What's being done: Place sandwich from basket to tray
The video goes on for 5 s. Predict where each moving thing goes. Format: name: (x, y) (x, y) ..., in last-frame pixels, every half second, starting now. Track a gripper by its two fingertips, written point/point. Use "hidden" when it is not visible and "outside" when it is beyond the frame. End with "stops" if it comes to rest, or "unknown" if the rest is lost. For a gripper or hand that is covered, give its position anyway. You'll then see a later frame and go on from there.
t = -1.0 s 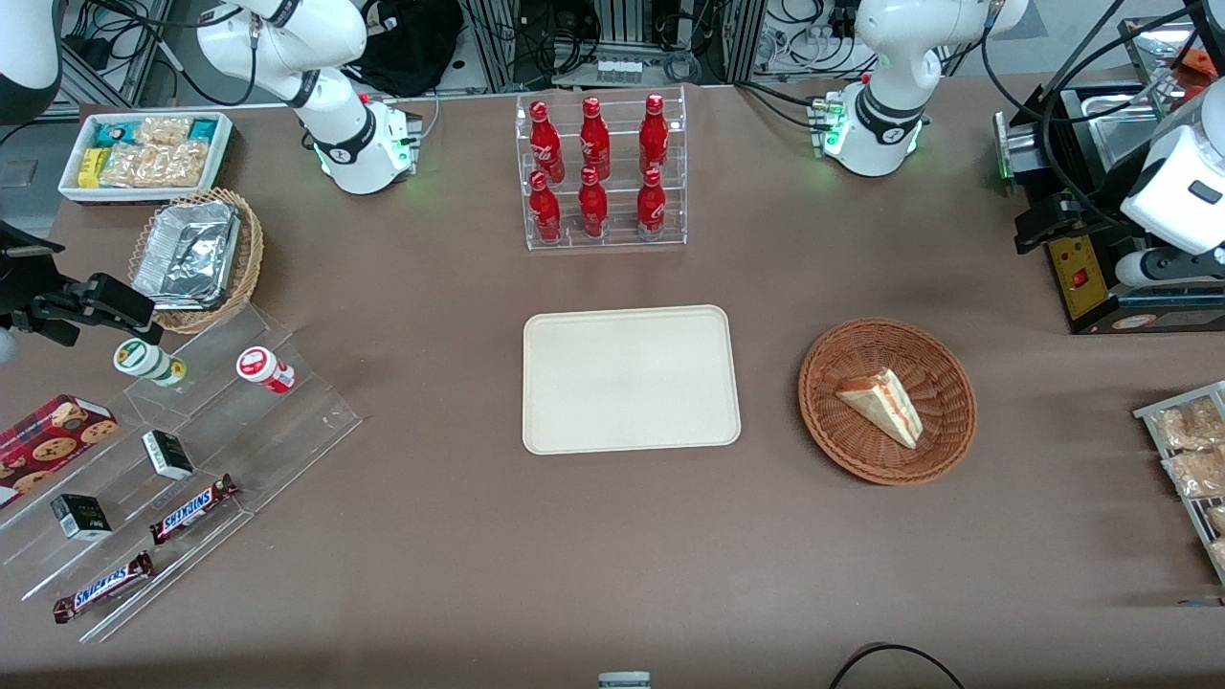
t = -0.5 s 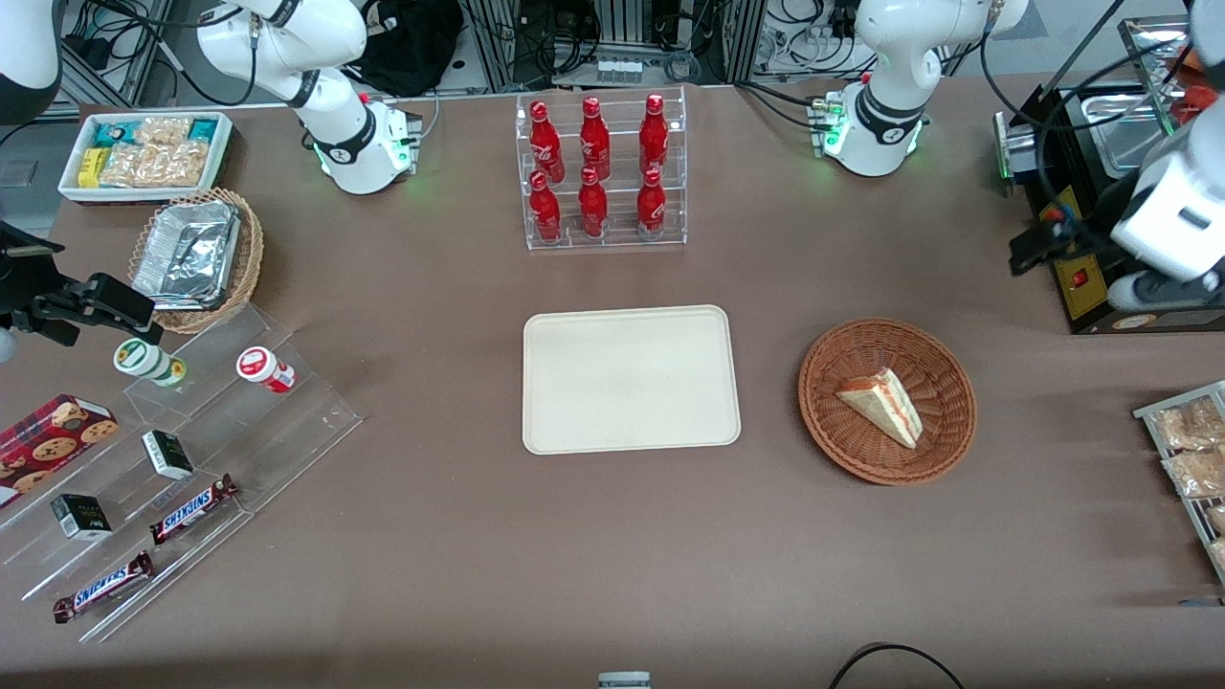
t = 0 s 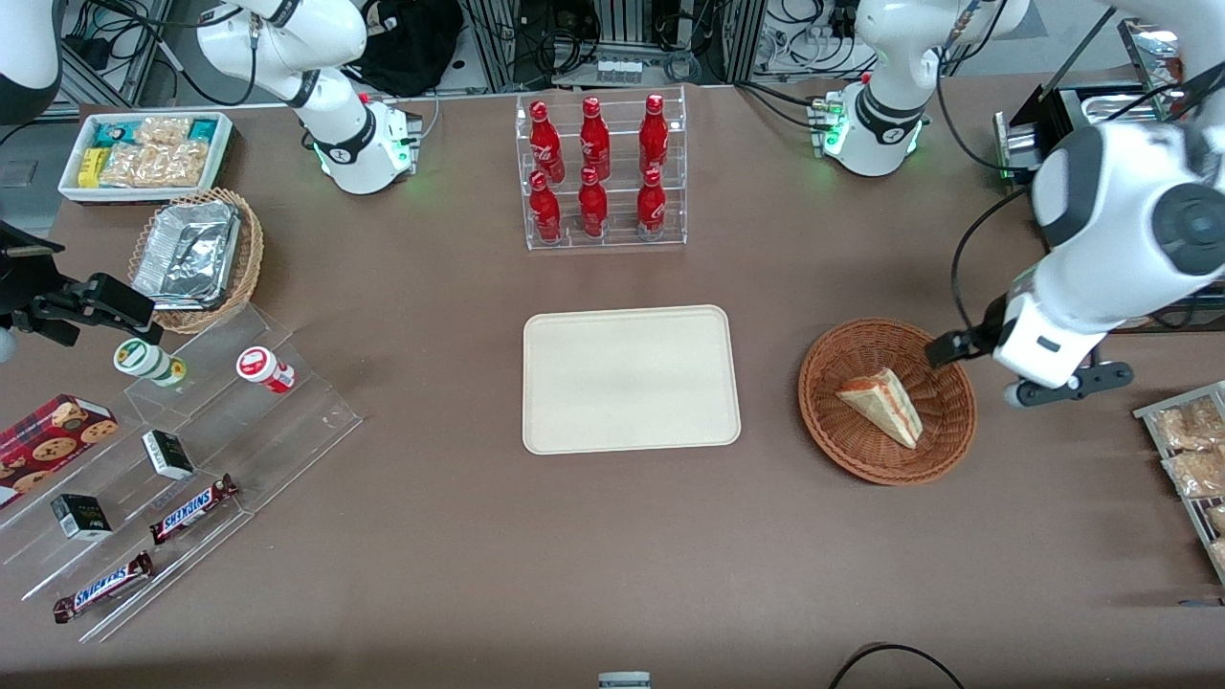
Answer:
triangular sandwich: (882, 406) (882, 406) (882, 406) (884, 406) (891, 405) (897, 404) (779, 384) (681, 379) (638, 377) stops
gripper: (935, 361)/(998, 347) (887, 393)/(923, 358) (874, 392)/(907, 356) (868, 395)/(900, 360) (873, 398)/(887, 382) (892, 386)/(898, 380) (763, 345)/(772, 341) (669, 338)/(677, 336) (623, 342)/(631, 342) (629, 351)/(639, 350) (607, 358)/(653, 353)

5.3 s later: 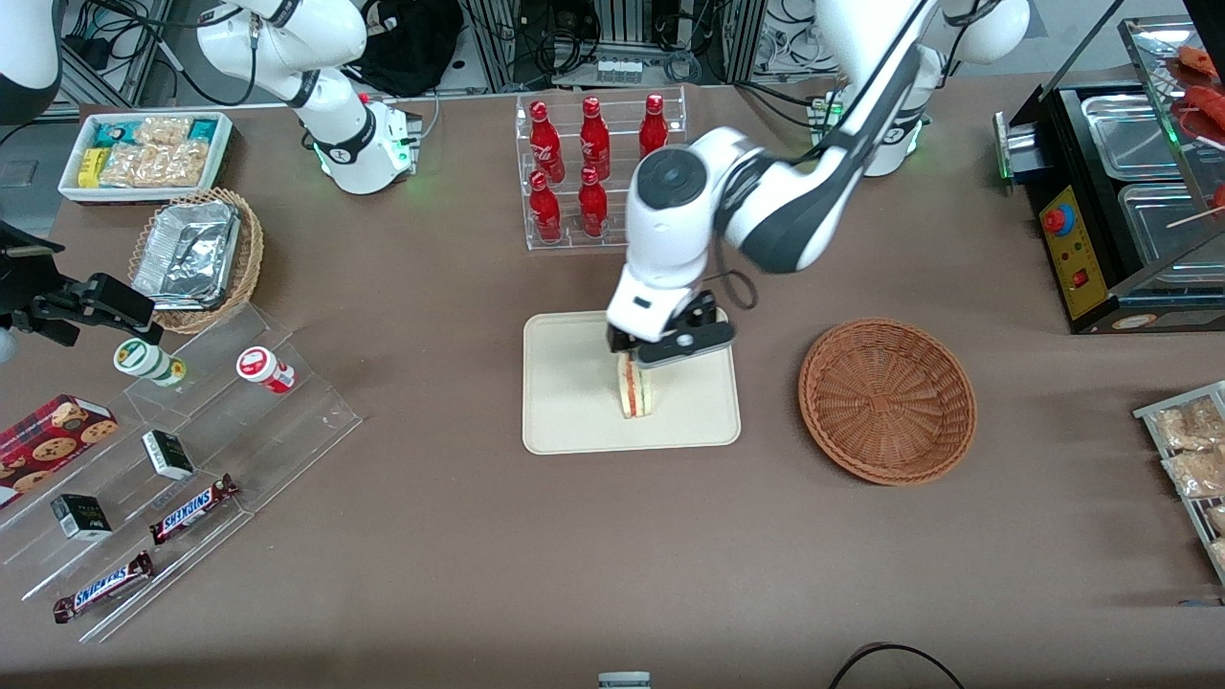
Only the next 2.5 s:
gripper: (633, 357)/(690, 341) (764, 351)/(821, 317) (932, 300)/(998, 272) (992, 278)/(1064, 260) (1040, 262)/(1114, 248) (1024, 256)/(1103, 253)

